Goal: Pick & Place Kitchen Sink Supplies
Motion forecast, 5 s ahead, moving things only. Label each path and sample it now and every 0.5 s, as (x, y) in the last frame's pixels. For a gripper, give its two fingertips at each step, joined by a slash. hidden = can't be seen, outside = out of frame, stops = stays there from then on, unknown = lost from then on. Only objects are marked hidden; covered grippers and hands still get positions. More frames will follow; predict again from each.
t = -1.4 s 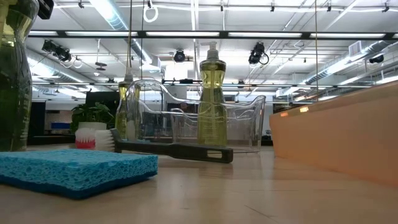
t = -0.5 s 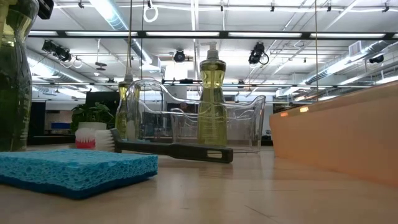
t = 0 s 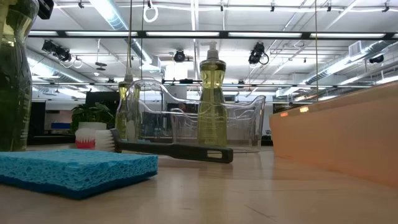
yellow soap pump bottle: hidden hidden hidden (236, 15) (233, 37) (229, 58) (229, 83) (228, 93) stops
robot's right gripper: outside outside outside outside outside outside (226, 23)/(226, 26) (227, 34)/(228, 39) (230, 18)/(230, 29) outside/(240, 2) outside

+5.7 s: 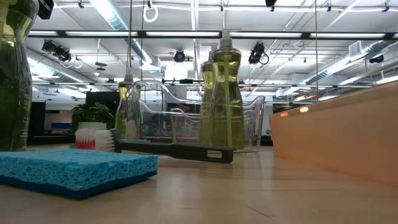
robot's right gripper: outside outside/(257, 7) outside/(275, 3) (301, 36)/(293, 44) (290, 62)/(294, 66) (299, 92)/(307, 93) (306, 110)/(316, 109) (311, 128)/(322, 126) (310, 140)/(321, 138) (316, 147)/(325, 146) (315, 146)/(316, 146)

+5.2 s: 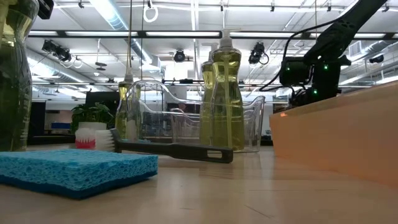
green dish brush: hidden (295, 102) (285, 76) (277, 49) (294, 23) (326, 6) (347, 10) (359, 19) (373, 42) (386, 66) (394, 80)
robot's right gripper: (314, 143)/(315, 143) (311, 120)/(311, 120) (288, 76)/(288, 76) (285, 55)/(285, 55) (284, 23)/(284, 23) (324, 4)/(323, 4) outside (359, 22)/(356, 23) (371, 68)/(368, 68) (379, 102)/(376, 102) (378, 102)/(367, 101)

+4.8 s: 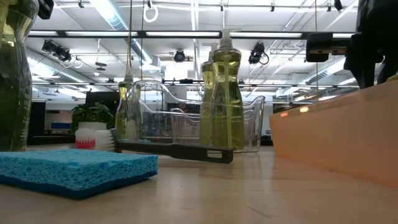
robot's right gripper: (377, 102)/(374, 102) (386, 102)/(357, 101) (348, 62)/(326, 69) (313, 79)/(312, 83) (299, 91)/(305, 89) (301, 114)/(309, 109) (306, 131)/(316, 126) (308, 138)/(318, 133) (321, 143)/(326, 141) (323, 145)/(323, 145) (315, 135)/(315, 135)

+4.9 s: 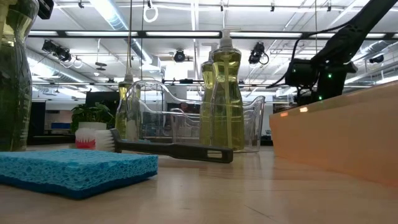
robot's right gripper: (318, 139)/(318, 139) (299, 115)/(299, 115) (300, 110)/(301, 110) (296, 131)/(306, 127) (300, 139)/(311, 133) (302, 140)/(312, 135) (306, 143)/(316, 139) (310, 142)/(310, 142) (302, 133)/(302, 133) (298, 105)/(298, 105) (278, 65)/(278, 65)

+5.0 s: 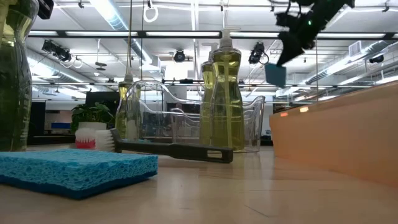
blue sponge: (275, 75) (260, 59) (244, 49) (228, 54) (221, 62) hidden hidden hidden hidden (197, 141) (197, 141)
robot's right gripper: (278, 65)/(278, 65) (261, 41)/(261, 41) (251, 36)/(251, 36) (239, 47)/(239, 47) (231, 57)/(231, 57) (233, 57)/(233, 57) (234, 63)/(234, 63) (229, 74)/(229, 74) (229, 71)/(229, 76) (242, 55)/(243, 59) (278, 81)/(279, 84)

